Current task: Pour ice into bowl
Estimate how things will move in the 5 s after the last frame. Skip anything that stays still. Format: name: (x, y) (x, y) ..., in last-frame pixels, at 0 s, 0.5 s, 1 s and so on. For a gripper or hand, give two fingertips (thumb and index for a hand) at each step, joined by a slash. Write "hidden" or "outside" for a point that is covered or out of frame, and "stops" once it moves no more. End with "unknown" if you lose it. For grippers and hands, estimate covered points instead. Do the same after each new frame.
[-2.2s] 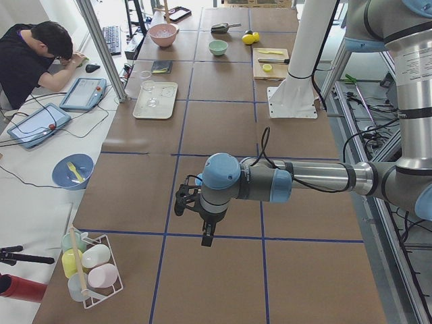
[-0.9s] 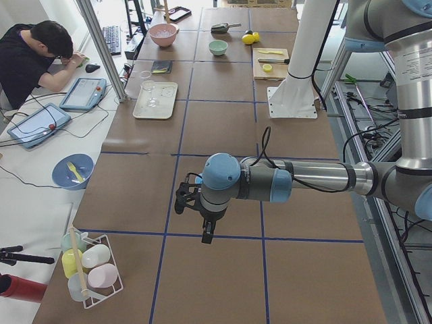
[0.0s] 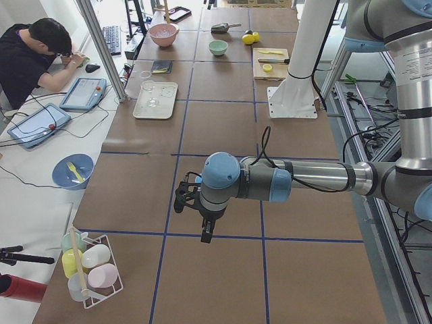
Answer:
green bowl: (218, 47) (218, 47) (218, 47) (219, 48) (215, 51) (207, 57) (205, 79) (206, 102) (209, 114) (212, 121) (212, 121)
hand on the left: (63, 59)/(67, 64) (54, 45)/(55, 45) (46, 31)/(42, 25) (47, 30)/(43, 25) (49, 31)/(45, 25) (50, 31)/(46, 26) stops
robot's left gripper: (205, 237)/(210, 212) (205, 236)/(210, 211) (206, 234)/(211, 208) (206, 233)/(211, 207) stops
robot's right gripper: (209, 13)/(204, 8) (214, 33)/(209, 28) (218, 43)/(213, 38) (217, 46)/(215, 44) (214, 47)/(213, 46) (205, 53)/(204, 52) (202, 69)/(202, 68) (207, 97)/(207, 96) (213, 114)/(213, 113) (211, 114)/(211, 110) (196, 83)/(195, 76)

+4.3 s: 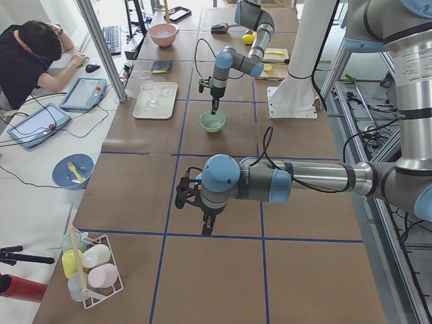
robot's left gripper: (207, 229)/(212, 203) (207, 230)/(212, 205) (202, 226)/(208, 201) (191, 221)/(201, 197) (175, 208)/(192, 188) (173, 185)/(188, 168) (178, 175)/(189, 159) (194, 178)/(200, 161) (205, 185)/(209, 169) (210, 191)/(212, 174) (208, 192)/(210, 175)
robot's right gripper: (214, 115)/(214, 114) (201, 98)/(201, 90) (189, 54)/(186, 48) (188, 20)/(183, 14) (202, 8)/(198, 3) (205, 7)/(202, 2) stops

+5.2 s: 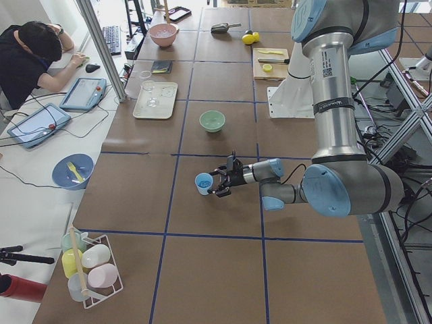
light blue cup: (204, 184) (203, 183) (202, 183) (202, 181) (202, 170) (202, 159) (203, 148) (203, 135) (203, 129) stops
hand on the left: (53, 31)/(47, 26) (58, 39)/(57, 38) (64, 48)/(67, 51) (69, 56)/(76, 62) (68, 58)/(75, 65) (68, 61)/(75, 68) stops
robot's left gripper: (208, 192)/(210, 176) (205, 194)/(207, 178) (200, 194)/(201, 177) (199, 194)/(200, 178) (197, 193)/(198, 181) (198, 179)/(200, 167) (197, 156)/(202, 147) (196, 138)/(202, 132) (196, 135)/(203, 132) (192, 128)/(198, 130) (193, 120)/(198, 126)

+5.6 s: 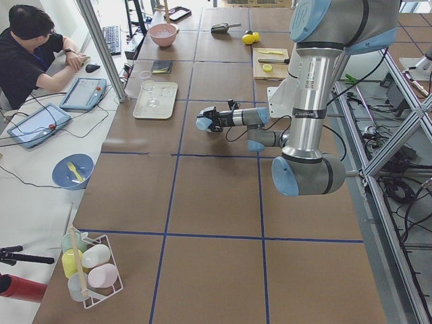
light blue cup: (204, 123) (205, 120) (205, 118) (204, 116) (207, 111) (212, 104) (217, 94) (217, 101) (214, 121) (210, 142) (203, 165)
hand on the left: (67, 63)/(75, 70) (67, 63)/(75, 70) (67, 63)/(75, 70) (67, 63)/(75, 70) (66, 61)/(73, 67) (63, 57)/(68, 63) (60, 49)/(61, 51) (60, 49)/(60, 49) (64, 58)/(68, 61) (66, 63)/(72, 69) (66, 63)/(73, 69)
robot's left gripper: (197, 117)/(201, 127) (199, 115)/(202, 126) (199, 113)/(201, 125) (199, 112)/(200, 124) (200, 104)/(201, 116) (202, 102)/(207, 107) (209, 97)/(215, 91) (213, 100)/(218, 89) (211, 125)/(215, 114) (201, 160)/(204, 148) (196, 185)/(198, 173)

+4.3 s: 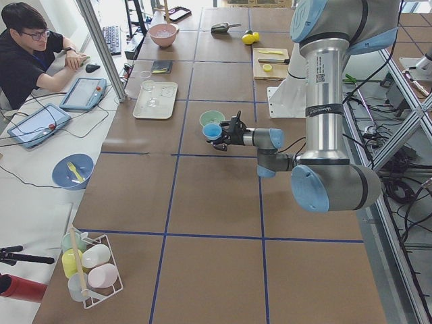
light blue cup: (213, 133) (206, 157) (199, 181) (198, 181) (198, 182) (200, 182) stops
robot's left gripper: (205, 146)/(209, 135) (196, 179)/(198, 166) (195, 191)/(197, 179) (194, 190)/(196, 179) (194, 191)/(196, 179) (196, 193)/(198, 176) (196, 187)/(200, 171) (190, 179)/(196, 164) (175, 179)/(185, 166) (159, 192)/(175, 180) (167, 227)/(176, 205)

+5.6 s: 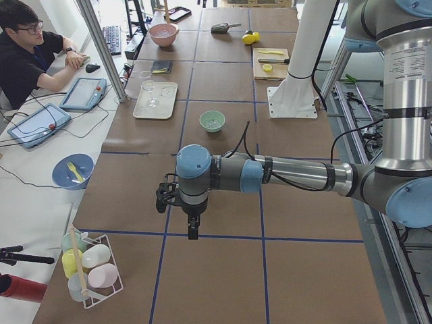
green bowl: (212, 121) (212, 121) (212, 121) (212, 121) (212, 121) (210, 118) (204, 112) (199, 106) (199, 84) (201, 58) (202, 45)
ice cubes: (212, 124) (212, 124) (212, 124) (212, 124) (212, 124) (210, 122) (204, 116) (199, 110) (199, 87) (201, 61) (202, 47)
robot's left gripper: (193, 237)/(196, 212) (191, 231)/(195, 206) (192, 230)/(198, 206) (193, 228)/(200, 205) (193, 228)/(200, 204) (193, 228)/(200, 204) (193, 228)/(200, 204) (194, 229)/(200, 205) (195, 227)/(201, 203) (195, 224)/(201, 200) (193, 223)/(200, 199)
robot's right gripper: (204, 8)/(200, 6) (201, 26)/(196, 24) (205, 55)/(201, 51) (213, 85)/(211, 78) (210, 112)/(209, 102) (213, 117)/(213, 109) (213, 114)/(213, 114) (202, 105)/(202, 104) (191, 76)/(191, 76) (193, 49)/(192, 49) (204, 41)/(204, 41)

